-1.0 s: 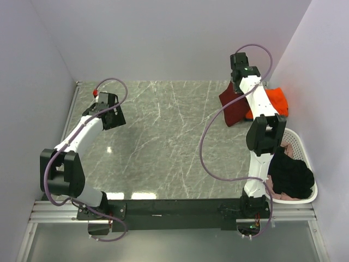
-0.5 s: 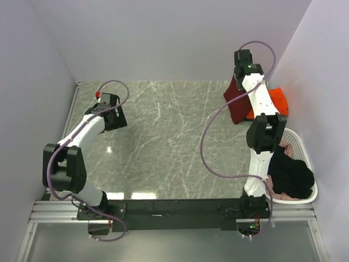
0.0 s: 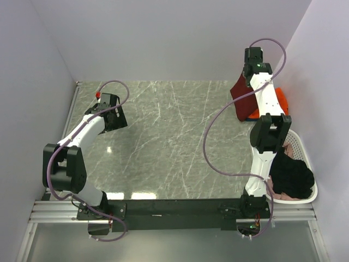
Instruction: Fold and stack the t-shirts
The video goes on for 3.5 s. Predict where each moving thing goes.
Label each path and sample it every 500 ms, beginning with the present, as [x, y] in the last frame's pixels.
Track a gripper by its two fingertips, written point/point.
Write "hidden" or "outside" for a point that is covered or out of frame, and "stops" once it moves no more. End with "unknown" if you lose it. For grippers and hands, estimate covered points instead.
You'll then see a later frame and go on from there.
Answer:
maroon folded t-shirt: [248, 97] [257, 94] [260, 99] stops
robot's left gripper: [105, 131]/[122, 126] [107, 133]/[123, 128] [108, 134]/[124, 129] [109, 135]/[125, 131] [108, 134]/[125, 129] [96, 129]/[114, 120] [77, 141]/[94, 128] [84, 151]/[100, 139]
robot's right gripper: [258, 86]/[258, 86] [274, 83]/[274, 83] [273, 93]/[273, 93] [275, 96]/[285, 96] [277, 88]/[289, 90] [278, 94]/[294, 104] [261, 135]/[278, 145] [259, 145]/[275, 152]

